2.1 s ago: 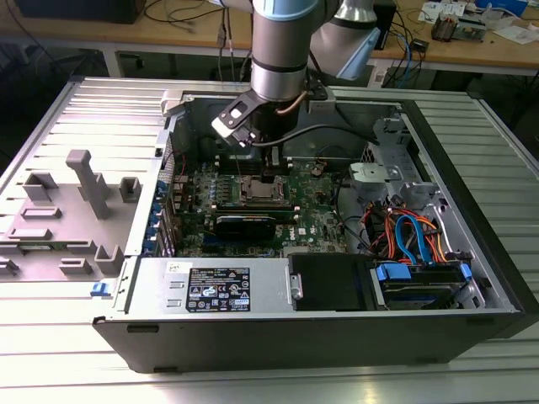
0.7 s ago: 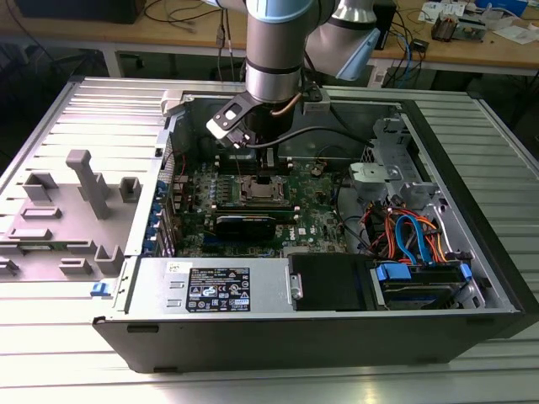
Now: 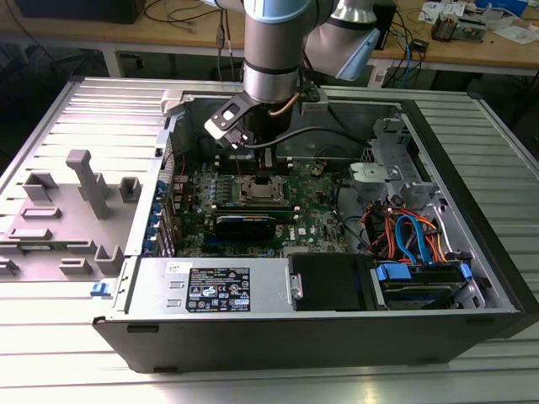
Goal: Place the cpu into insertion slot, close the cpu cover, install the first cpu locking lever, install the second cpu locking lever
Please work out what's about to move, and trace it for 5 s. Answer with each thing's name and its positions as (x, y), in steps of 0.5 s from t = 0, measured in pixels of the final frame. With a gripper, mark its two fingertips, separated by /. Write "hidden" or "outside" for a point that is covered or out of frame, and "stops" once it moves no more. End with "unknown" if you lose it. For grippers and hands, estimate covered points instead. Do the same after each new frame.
gripper: (261, 183)/(261, 183) (252, 184)/(252, 184) (251, 187)/(251, 187) (250, 189)/(250, 189) (250, 191)/(250, 191) (249, 186)/(249, 186) (251, 186)/(251, 186) (255, 185)/(255, 185) (259, 185)/(259, 185) (265, 185)/(265, 185) (266, 185)/(266, 185)

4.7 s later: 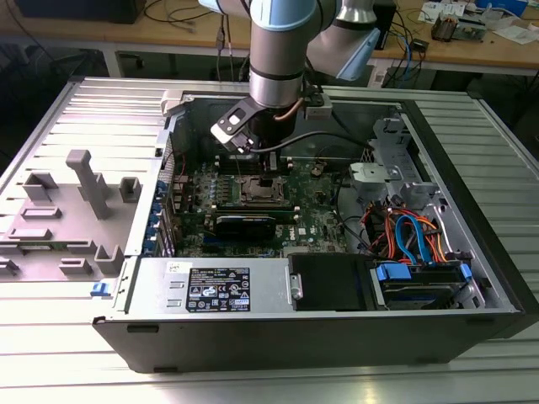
gripper: (265, 185)/(265, 185) (266, 185)/(266, 185) (266, 185)/(266, 185) (266, 185)/(266, 185) (267, 185)/(266, 185) (267, 185)/(266, 185) (267, 182)/(267, 182) (268, 170)/(268, 170) stops

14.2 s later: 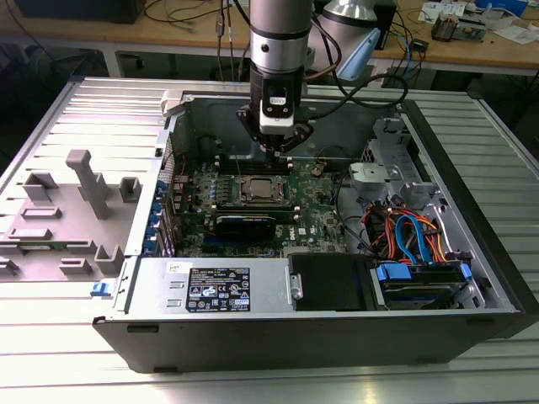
gripper: (272, 164)/(271, 164) (270, 164)/(269, 164) (262, 164)/(261, 164) (255, 164)/(255, 164) (248, 164)/(248, 164) (247, 164)/(247, 163) (247, 164)/(247, 163) (247, 164)/(247, 163) (243, 163)/(243, 163) (239, 163)/(239, 163) (237, 163)/(237, 163)

